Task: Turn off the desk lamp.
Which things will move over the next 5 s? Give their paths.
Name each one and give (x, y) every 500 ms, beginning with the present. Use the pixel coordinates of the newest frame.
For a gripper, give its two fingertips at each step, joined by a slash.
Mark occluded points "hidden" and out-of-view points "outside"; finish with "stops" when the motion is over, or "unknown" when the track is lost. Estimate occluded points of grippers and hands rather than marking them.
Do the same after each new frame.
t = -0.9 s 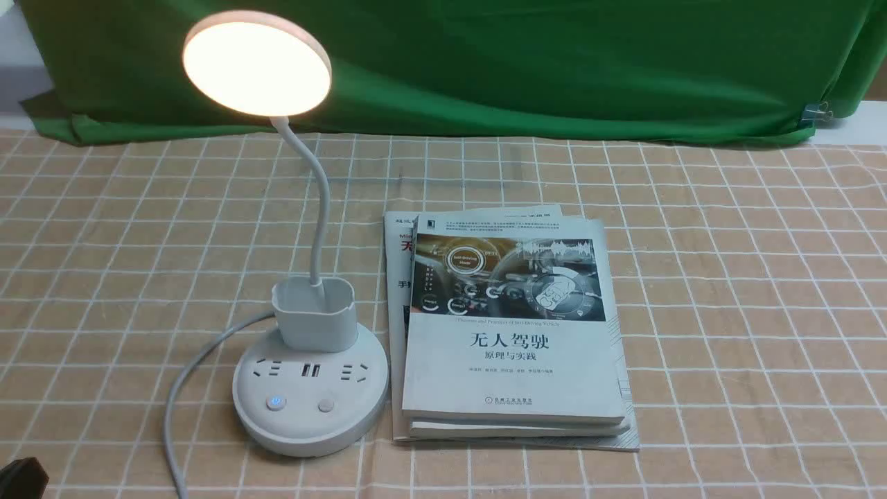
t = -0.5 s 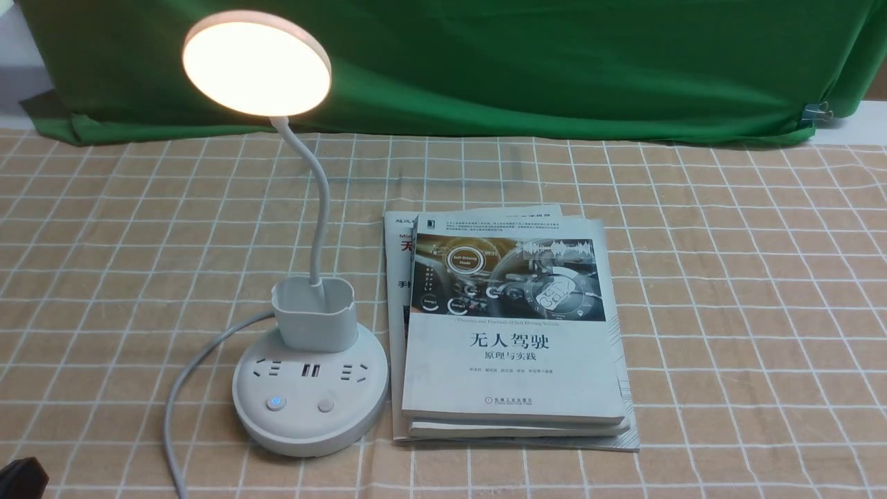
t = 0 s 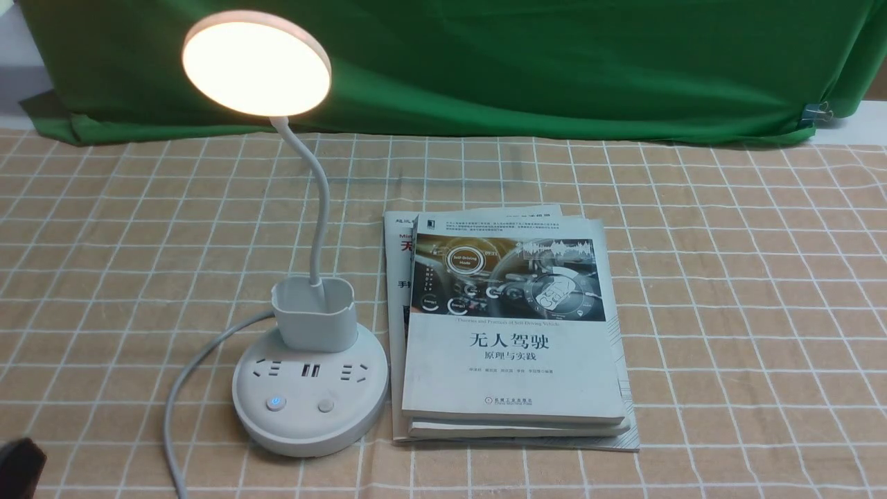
robot's left gripper: (14, 452)/(14, 452) outside (99, 446)/(99, 446) (304, 422)/(304, 422) (337, 412)/(337, 412) (339, 406)/(339, 406) (341, 394)/(341, 394) (337, 401)/(337, 401) (322, 389)/(322, 389) (336, 415)/(336, 415) (334, 386)/(334, 386)

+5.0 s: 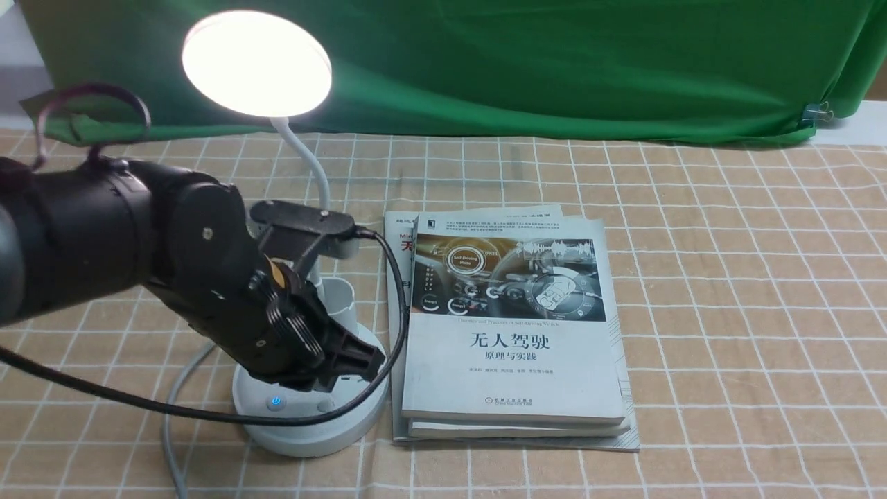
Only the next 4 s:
robot's left gripper: (334, 386)/(334, 386) (338, 412)/(338, 412) (302, 389)/(302, 389) (167, 407)/(167, 407) (139, 408)/(139, 408) (59, 399)/(59, 399) (24, 488)/(24, 488) stops

